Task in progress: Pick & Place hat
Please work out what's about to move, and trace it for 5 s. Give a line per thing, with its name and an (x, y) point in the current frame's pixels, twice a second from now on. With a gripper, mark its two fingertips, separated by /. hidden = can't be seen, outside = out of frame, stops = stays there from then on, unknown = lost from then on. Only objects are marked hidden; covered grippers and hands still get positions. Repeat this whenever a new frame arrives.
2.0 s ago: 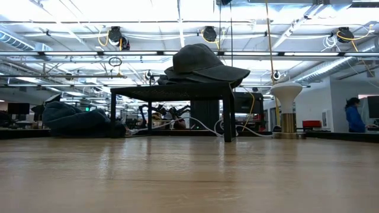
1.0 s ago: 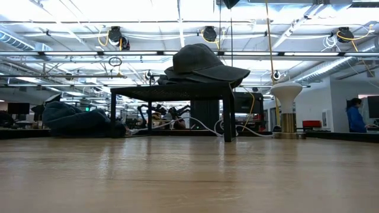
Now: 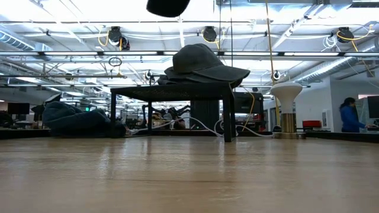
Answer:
black baseball cap: (168, 2) (166, 16) (164, 29) (158, 45) (151, 52) (156, 55) (152, 59) (151, 65) (154, 70) (156, 73) (156, 73)
robot's left gripper: outside outside outside (150, 19)/(151, 19) (147, 23)/(148, 22) (147, 28)/(148, 27) (147, 29)/(149, 29) (158, 46)/(159, 46) (169, 54)/(170, 54) (170, 61)/(176, 61) (164, 49)/(175, 46)

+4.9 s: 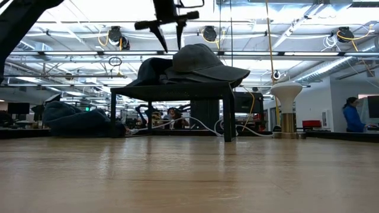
blue denim cap: (74, 117) (74, 117) (74, 117) (74, 117) (74, 117) (74, 117) (74, 117) (74, 117) (74, 117) (78, 117) (80, 102)
robot's left gripper: (167, 53)/(179, 51) (152, 34)/(163, 30) (138, 25)/(147, 22) (118, 40)/(127, 38) (97, 65)/(107, 67) (82, 86)/(93, 89) (80, 95)/(90, 99) (79, 108)/(90, 111) (78, 115)/(86, 118) (86, 115)/(86, 115) (88, 83)/(88, 83)
robot's right gripper: outside outside outside outside outside outside (250, 13)/(247, 16) (248, 13)/(245, 16) (249, 13)/(246, 16) (249, 13)/(245, 16) (243, 9)/(240, 11)

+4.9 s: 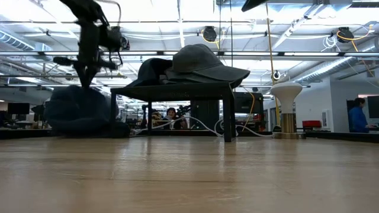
blue denim cap: (80, 108) (82, 79) (111, 39) (125, 6) (150, 8) (170, 10) (179, 6) (179, 4) (201, 5) (222, 1) hidden
robot's left gripper: (86, 90)/(86, 90) (86, 59)/(86, 59) (109, 20)/(109, 20) outside outside outside outside outside outside outside outside
robot's right gripper: (245, 11)/(242, 13) (240, 6)/(238, 9) outside outside outside outside outside outside outside outside outside

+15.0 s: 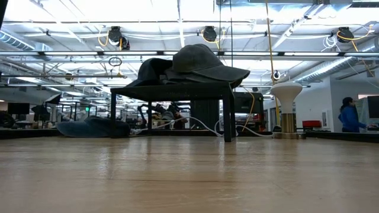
blue denim cap: hidden hidden hidden hidden hidden hidden (180, 3) (154, 9) (157, 21) (147, 44) (135, 56)
robot's left gripper: outside outside outside outside outside outside outside outside outside (140, 24)/(143, 23) (132, 35)/(134, 34)

